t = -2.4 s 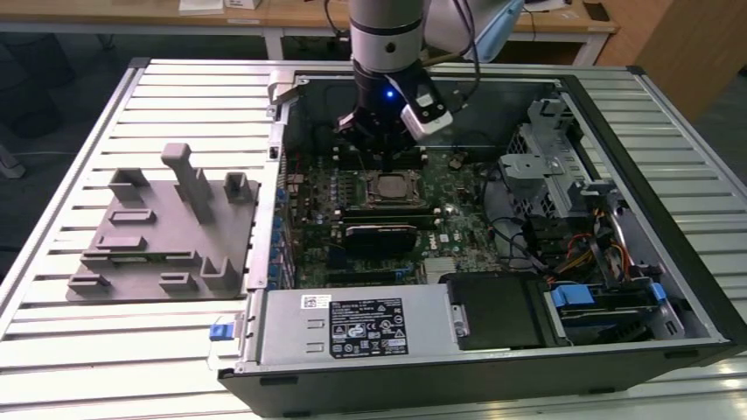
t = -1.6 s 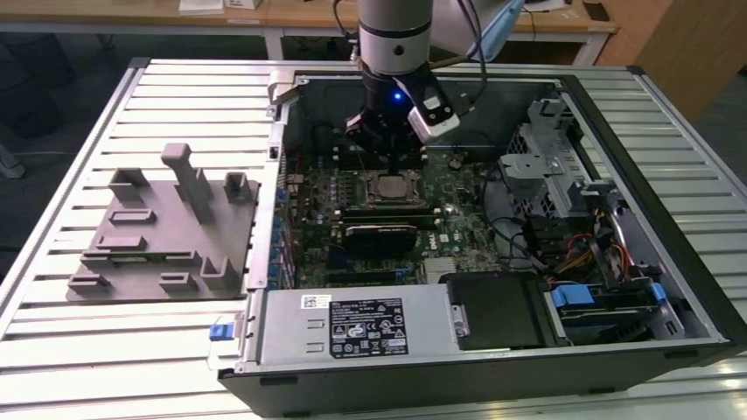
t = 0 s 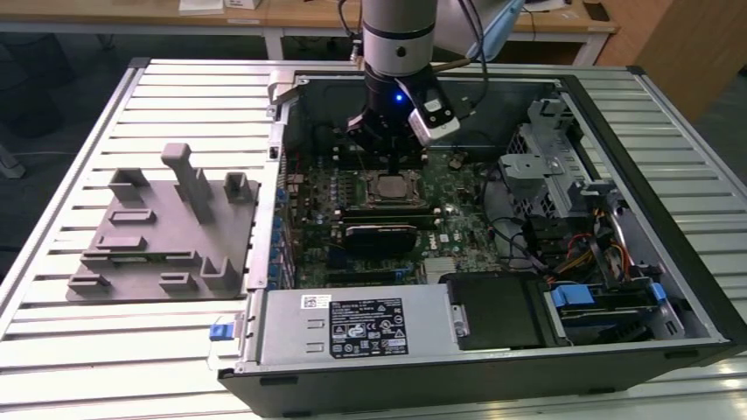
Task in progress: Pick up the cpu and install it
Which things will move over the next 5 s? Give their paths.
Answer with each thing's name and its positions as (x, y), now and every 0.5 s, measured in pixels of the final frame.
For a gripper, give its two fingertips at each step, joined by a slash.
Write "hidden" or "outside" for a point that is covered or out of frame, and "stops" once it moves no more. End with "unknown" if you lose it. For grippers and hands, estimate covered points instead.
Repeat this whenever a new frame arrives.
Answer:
gripper: (393, 171)/(393, 171) (393, 171)/(393, 171) (393, 171)/(393, 171) (388, 171)/(388, 171) (377, 171)/(377, 171) (367, 172)/(366, 172) (359, 172)/(359, 172) (355, 170)/(355, 170) (353, 166)/(352, 166) (349, 162)/(349, 162) (346, 157)/(346, 157)

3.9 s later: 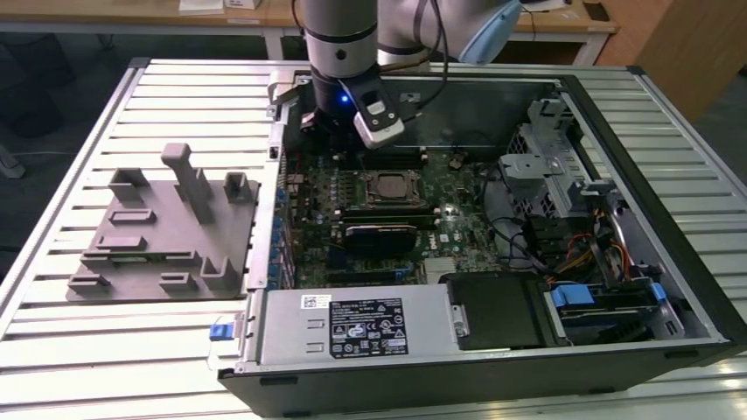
gripper: (353, 166)/(353, 166) (350, 162)/(350, 162) (347, 158)/(346, 158) (346, 155)/(345, 155) (346, 151)/(345, 151) (346, 147)/(345, 147) (346, 146)/(345, 146) (348, 146)/(347, 146) (351, 146)/(351, 146) (358, 146)/(357, 146) (365, 146)/(364, 146)

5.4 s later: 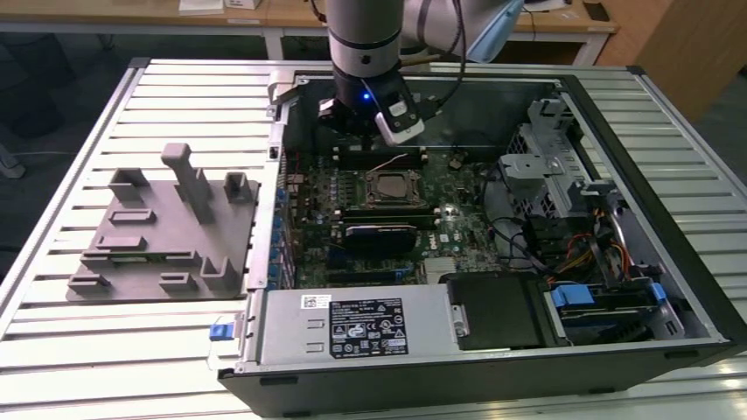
gripper: (367, 146)/(367, 146) (368, 146)/(367, 146) (368, 147)/(368, 147) (372, 149)/(372, 149) (377, 150)/(376, 150) (381, 150)/(381, 150) (383, 153)/(383, 153) (385, 155)/(385, 155) (388, 157)/(387, 157) stops

